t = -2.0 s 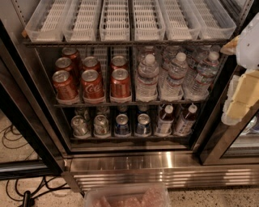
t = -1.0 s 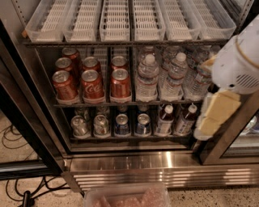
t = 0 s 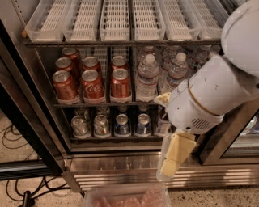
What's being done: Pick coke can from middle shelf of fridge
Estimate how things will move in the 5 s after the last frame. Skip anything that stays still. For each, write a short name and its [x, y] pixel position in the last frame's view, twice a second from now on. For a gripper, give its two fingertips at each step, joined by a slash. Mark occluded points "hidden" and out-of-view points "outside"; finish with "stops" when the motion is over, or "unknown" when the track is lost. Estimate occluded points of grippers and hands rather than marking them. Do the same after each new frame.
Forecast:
robot gripper with yellow fingers: [163, 180]/[155, 100] [148, 184]/[147, 106] [128, 186]/[137, 108] [125, 177]/[137, 101] [118, 173]/[136, 102] [107, 164]/[135, 100] [99, 146]/[139, 92] [102, 130]/[151, 88] [103, 123]/[157, 87] [104, 118]/[153, 89] [107, 111]/[137, 92]

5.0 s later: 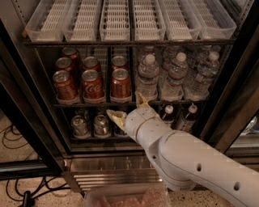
robot gripper with yellow fingers: [107, 111]/[137, 92] [105, 109]/[135, 91] [103, 107]/[133, 90] [102, 104]/[132, 88] [103, 101]/[133, 87] [104, 97]/[134, 84] [105, 93]/[135, 81] [105, 90]/[134, 79] [104, 89]/[133, 78] [104, 86]/[132, 76] [105, 84]/[131, 75]

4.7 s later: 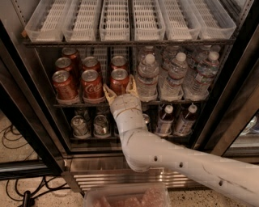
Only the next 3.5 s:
red coke can: [120, 84] [119, 84] [119, 84] [118, 84] [117, 84] [117, 88] [121, 100] [125, 110]
red coke can: [119, 70] [119, 70] [119, 70] [119, 70] [119, 70] [119, 73] [120, 79] [121, 84]
robot gripper with yellow fingers: [104, 84]/[132, 75] [105, 84]/[131, 75] [106, 83]/[129, 75] [105, 83]/[129, 75] [103, 83]/[127, 74] [102, 86]/[129, 78] [106, 98]/[133, 90] [109, 108]/[137, 99]

